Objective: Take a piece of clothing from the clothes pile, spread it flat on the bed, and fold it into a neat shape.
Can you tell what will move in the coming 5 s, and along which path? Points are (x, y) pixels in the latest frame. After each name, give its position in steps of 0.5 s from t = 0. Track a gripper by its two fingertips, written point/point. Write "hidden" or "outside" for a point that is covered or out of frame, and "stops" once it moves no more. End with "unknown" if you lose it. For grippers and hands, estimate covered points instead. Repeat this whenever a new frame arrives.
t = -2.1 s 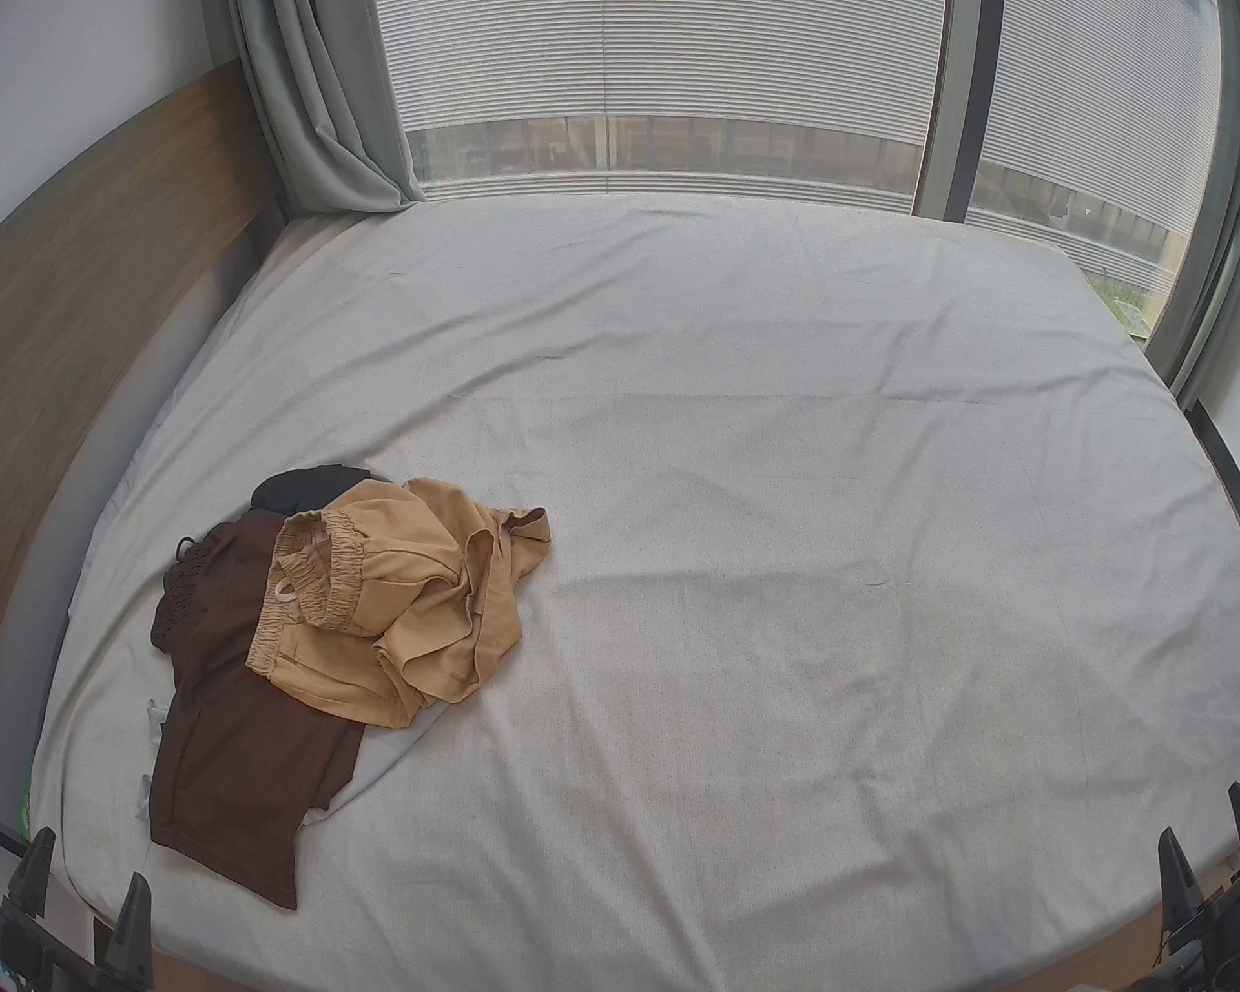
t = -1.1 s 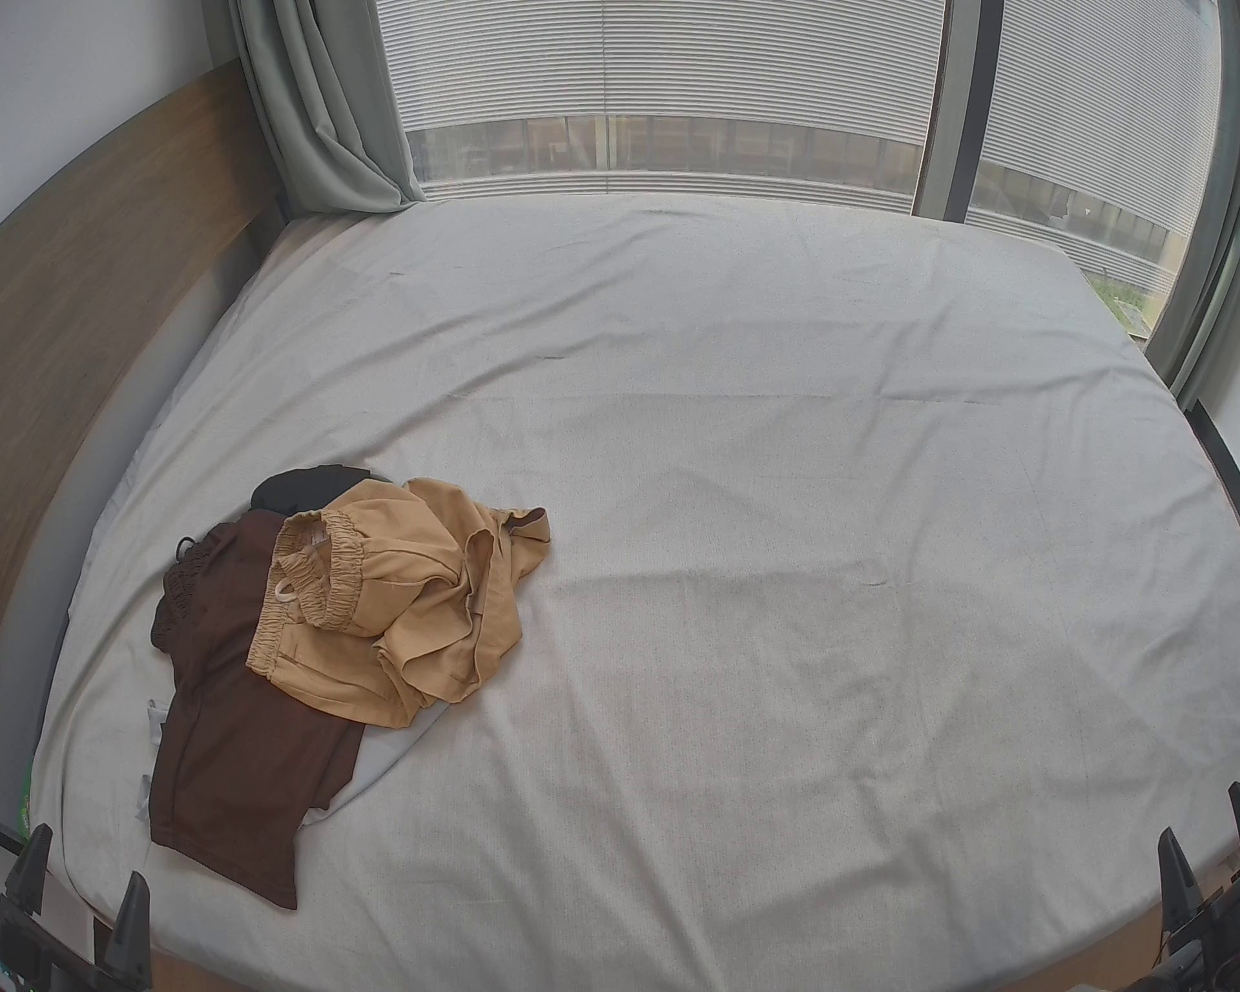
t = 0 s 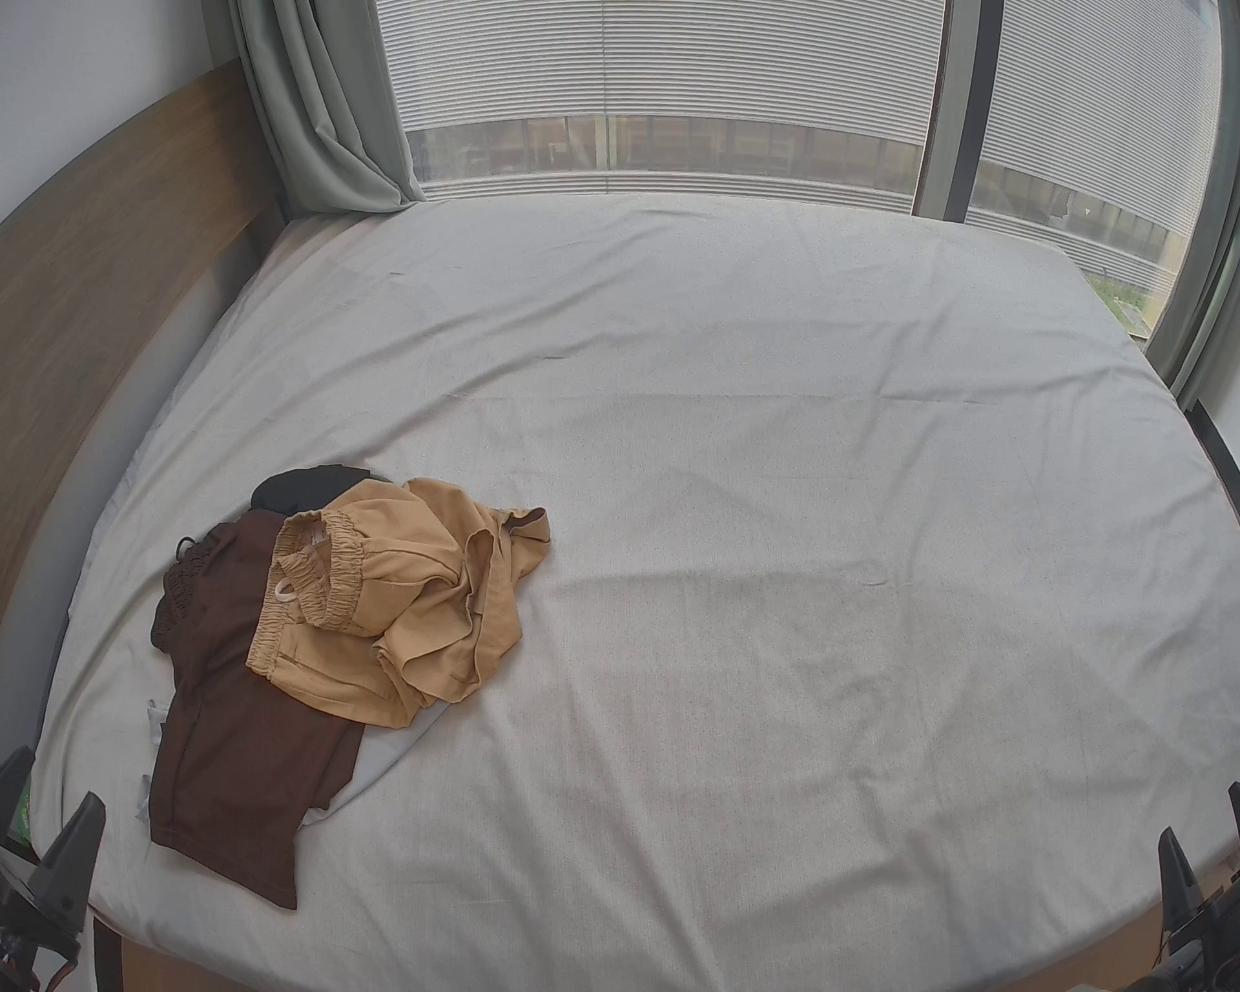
robot's left gripper: (32, 752)/(96, 799) (74, 696)/(133, 726) (130, 648)/(192, 655) (187, 626)/(245, 631) (215, 576)/(273, 569) (256, 568)/(314, 557) (281, 562)/(340, 547) (303, 554)/(362, 542) (324, 554)/(382, 544) (357, 565)/(416, 556) (363, 567)/(420, 560)

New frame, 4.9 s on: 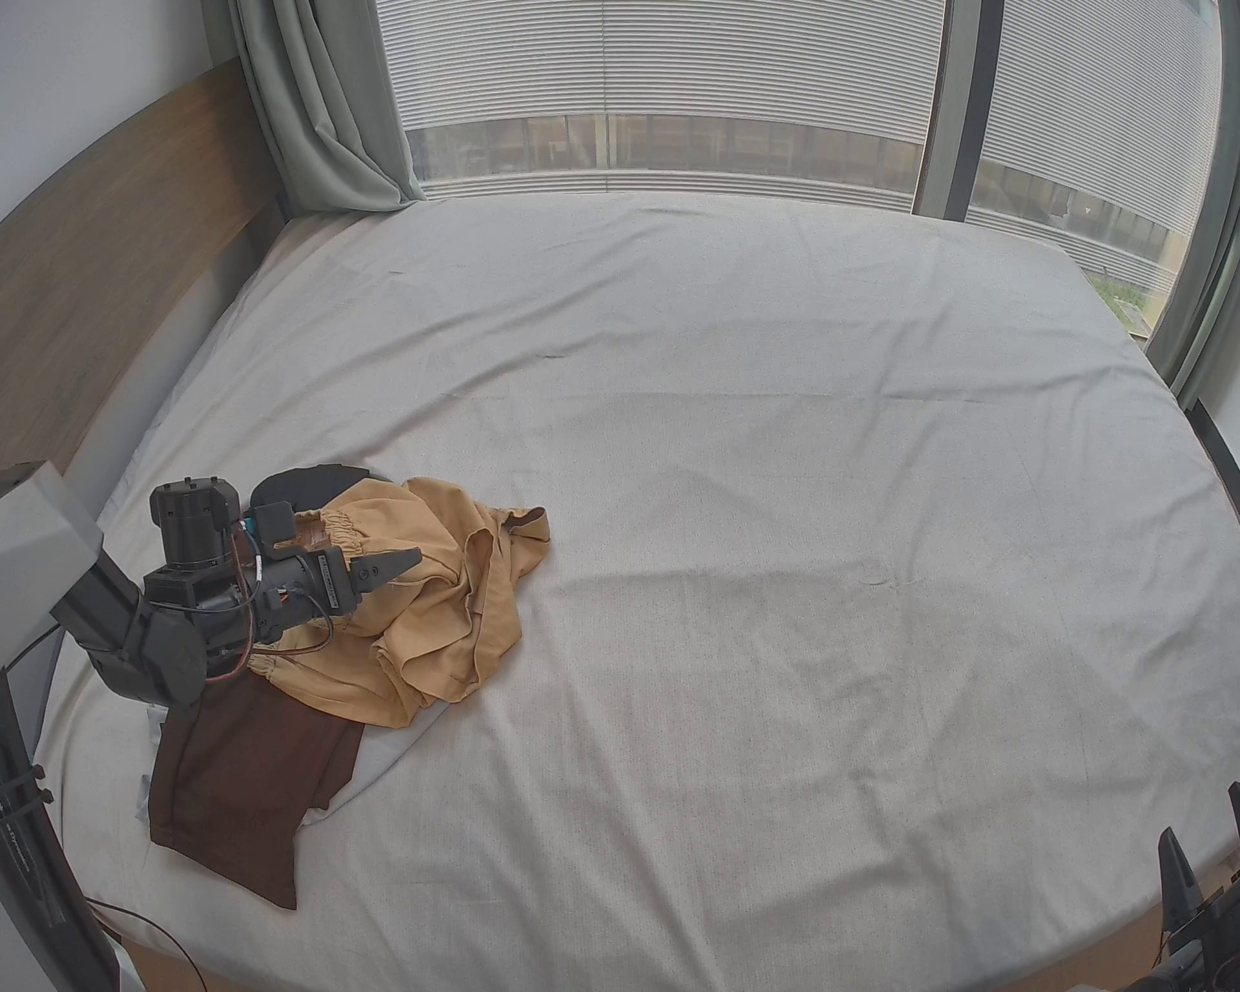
tan drawstring shorts: (395, 597) (397, 597) (399, 597) (399, 595) (401, 595) (403, 597) (401, 601) (405, 605) (417, 605) (470, 618) (523, 631)
robot's left gripper: (361, 566)/(420, 558) (389, 577)/(393, 577) (377, 578)/(380, 577) (360, 561)/(363, 560) (342, 552)/(345, 551) (328, 573)/(331, 572) (328, 552)/(331, 551) (354, 535)/(357, 533) (381, 512)/(385, 509) (444, 493)/(448, 489) (532, 492)/(537, 487)

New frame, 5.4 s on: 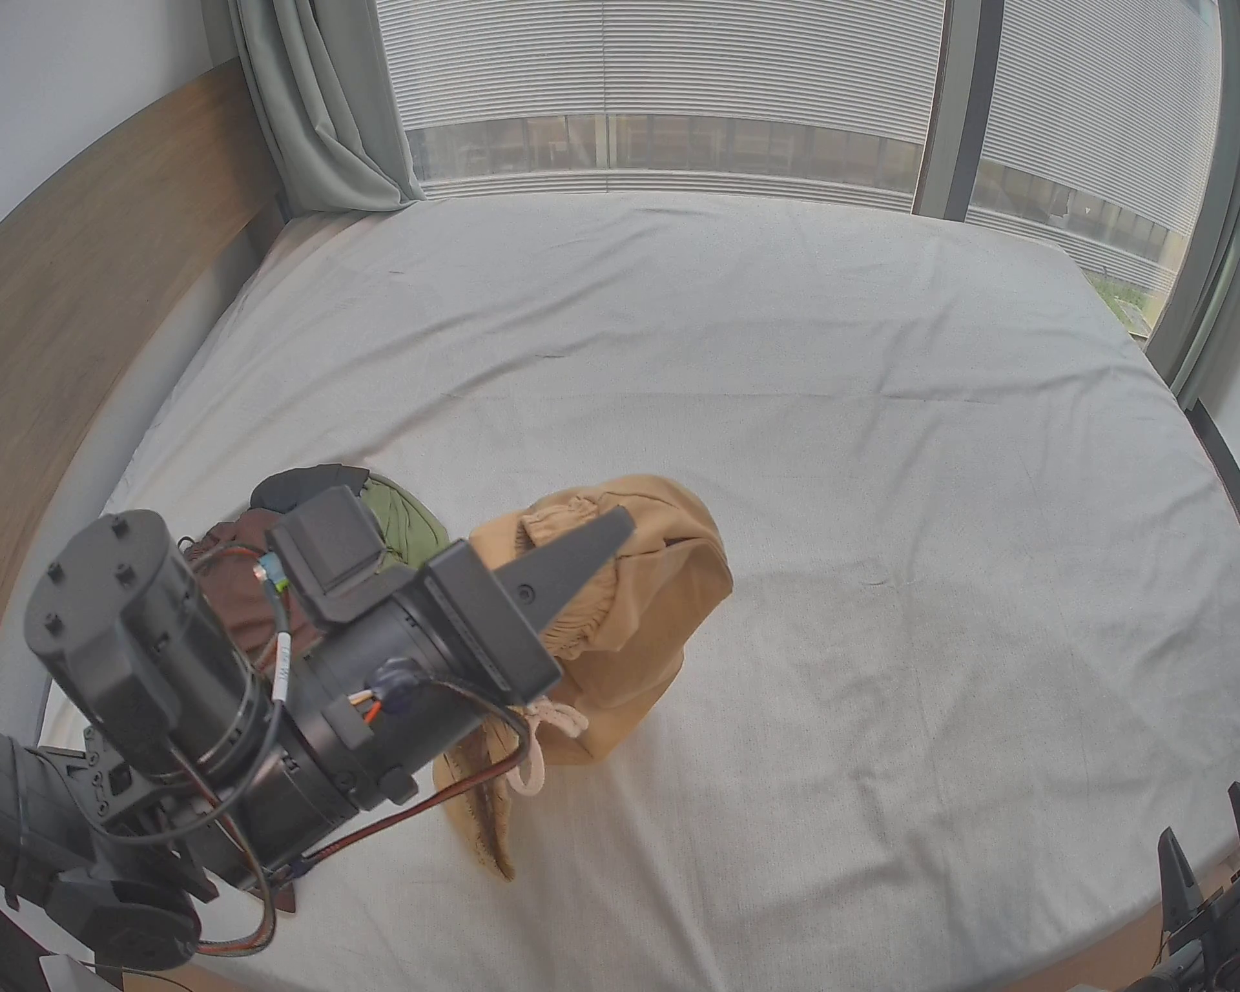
tan drawstring shorts: (566, 641) (643, 666) (721, 690) (729, 728) (737, 767) (742, 798) (728, 792) (705, 791) (690, 789) stops
robot's left gripper: (617, 527)/(623, 524) (711, 588)/(717, 585) (930, 515)/(937, 511) (1120, 169)/(1124, 157) (796, 597)/(801, 594) (579, 679)/(583, 678) (522, 653)/(526, 653) (452, 663)/(456, 664) (427, 653)/(431, 654) stops

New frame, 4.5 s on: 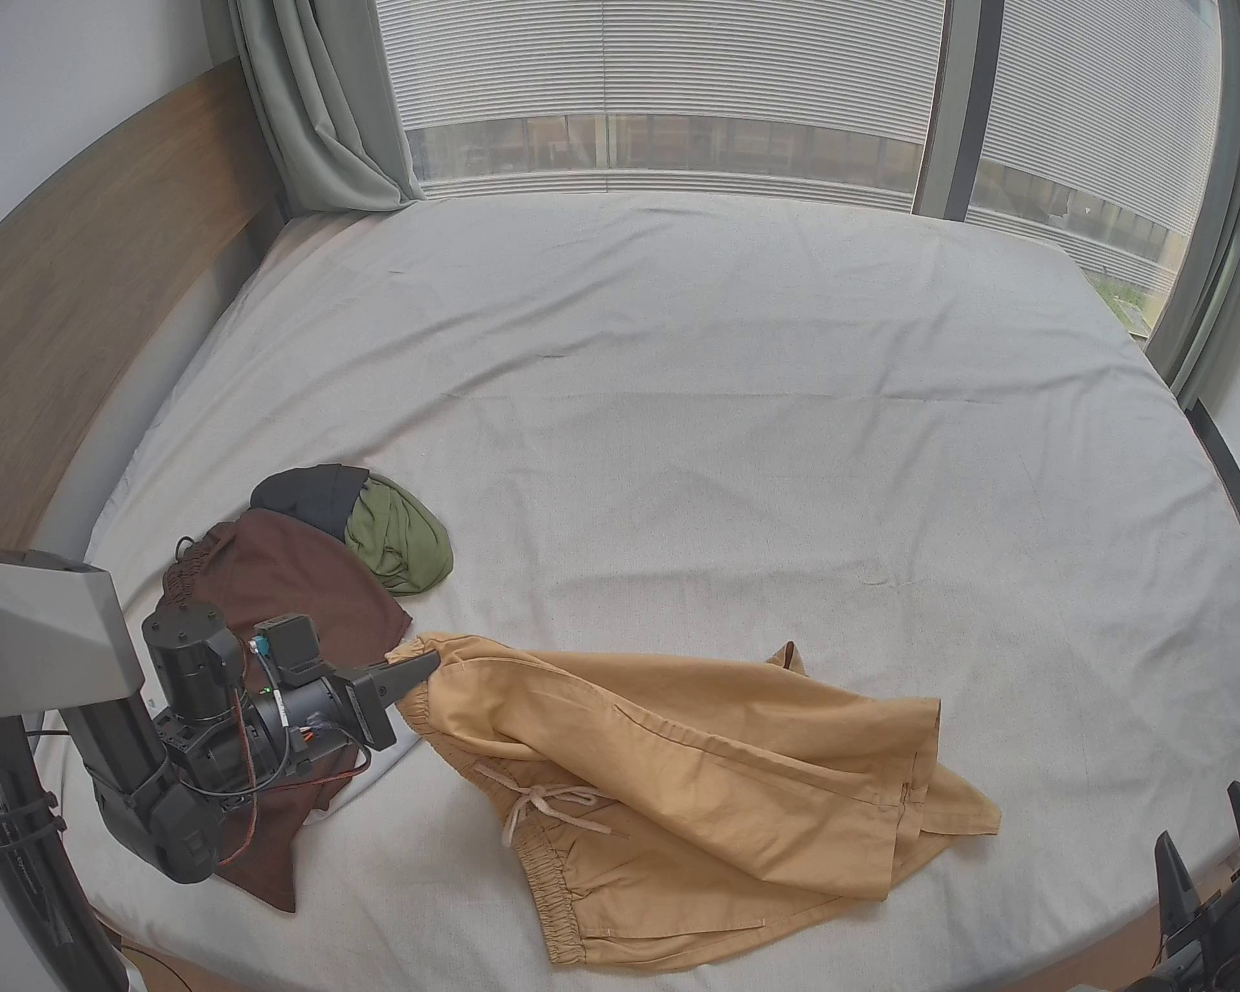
tan drawstring shorts: (690, 789) (690, 789) (686, 787) (682, 785) (678, 784) (670, 781) (640, 770) stops
robot's left gripper: (433, 659)/(437, 659) (428, 656)/(431, 656) (421, 650)/(424, 650) (416, 647)/(420, 648) (412, 636)/(416, 637) (411, 631)/(415, 632) (395, 605)/(398, 606) (381, 605)/(385, 606) (402, 627)/(405, 628) stops
robot's right gripper: (1165, 833)/(1232, 784) (1165, 832)/(1233, 784) (1166, 832)/(1233, 783) outside (1211, 616)/outside (1107, 639)/(1145, 617) (1042, 663)/(1082, 641) (979, 695)/(1022, 677) (912, 727)/(960, 715) (860, 755)/(912, 739) (823, 782)/(876, 772)

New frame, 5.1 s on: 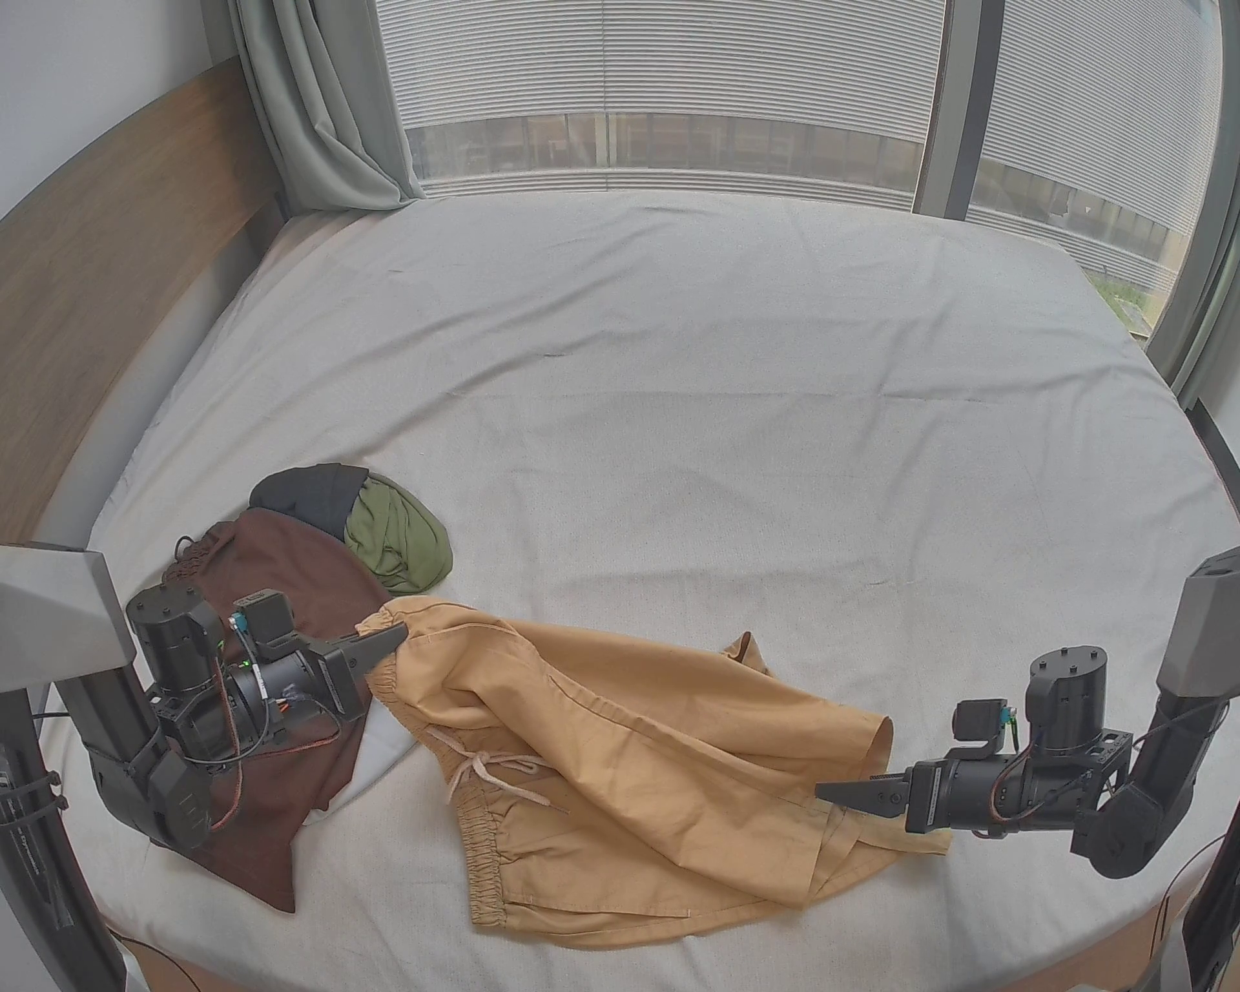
robot's left gripper: (402, 631)/(405, 631) (400, 629)/(403, 630) (399, 627)/(402, 628) (399, 628)/(402, 629) (399, 627)/(402, 628) (399, 627)/(402, 628) (398, 627)/(402, 628) (397, 625)/(401, 626) (398, 626)/(401, 627) (397, 625)/(400, 626) (387, 596)/(390, 596)
robot's right gripper: (818, 785)/(871, 776) (794, 797)/(845, 795) (764, 804)/(815, 809) (763, 788)/(802, 793) (798, 774)/(801, 774) (799, 756)/(802, 756) (761, 740)/(806, 744) (742, 757)/(791, 761) (739, 767)/(790, 772) (764, 765)/(770, 765) (781, 705)/(784, 706)

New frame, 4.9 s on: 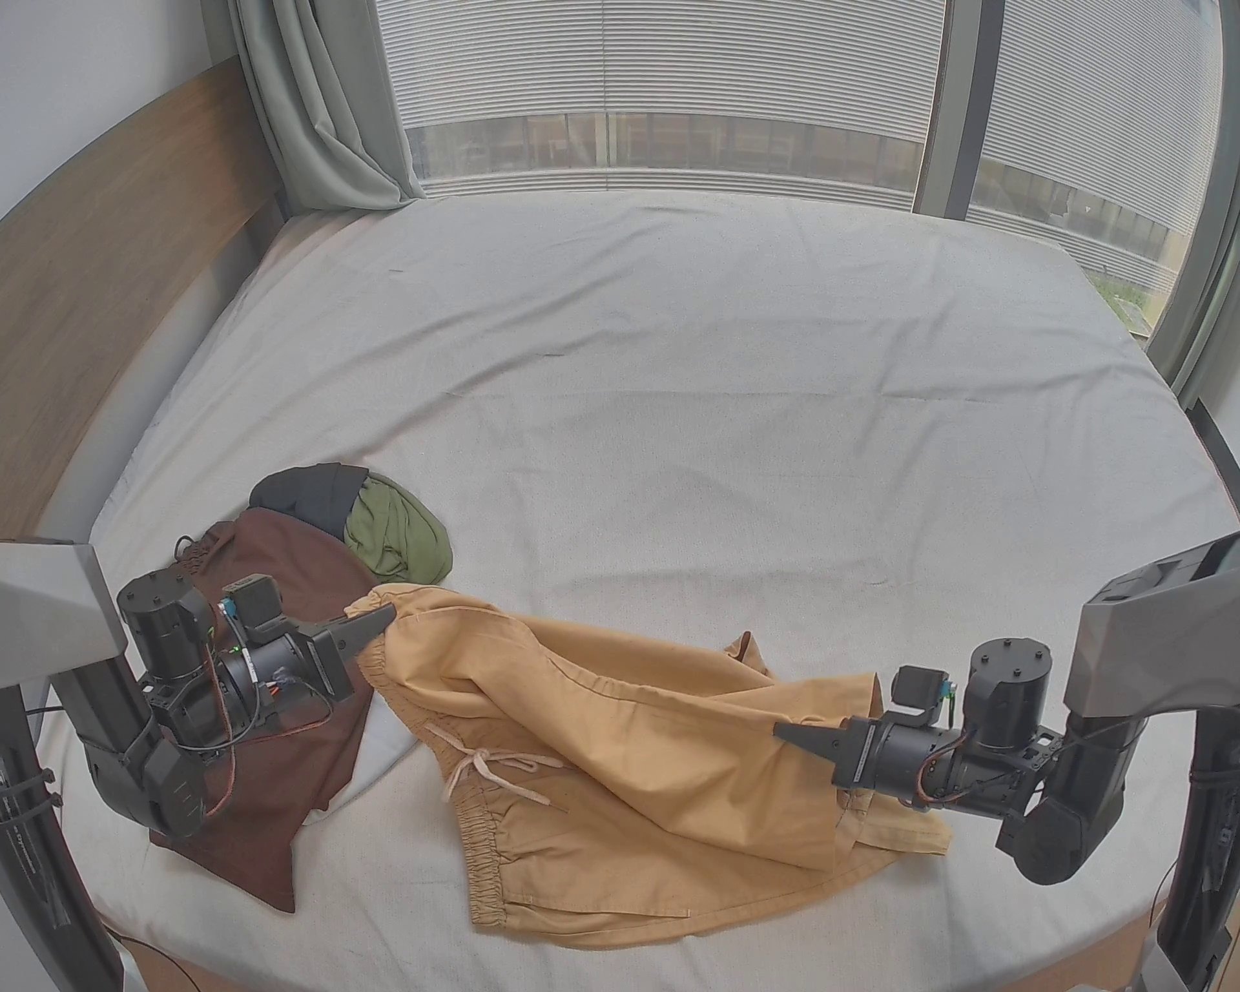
tan drawstring shorts: (630, 765) (601, 705) (617, 686) (625, 671) (628, 660) (629, 652) (627, 649) (624, 647) (625, 630) (629, 618) (630, 620)
robot's left gripper: (389, 611)/(392, 612) (373, 496)/(375, 495) (374, 489)/(376, 489) (375, 512)/(377, 512) (352, 502)/(354, 502) (344, 497)/(347, 497) (343, 497)/(346, 497) (340, 498)/(343, 498) (344, 468)/(347, 468) (379, 460)/(382, 460) (391, 463)/(394, 462)
robot's right gripper: (777, 725)/(779, 726) (804, 627)/(807, 628) (840, 545)/(841, 546) (879, 504)/(880, 506) (910, 480)/(911, 482) (925, 472)/(926, 474) (935, 468)/(937, 470) (921, 484)/(922, 485) (908, 432)/(909, 434) (886, 405)/(888, 407) (868, 407)/(869, 408)

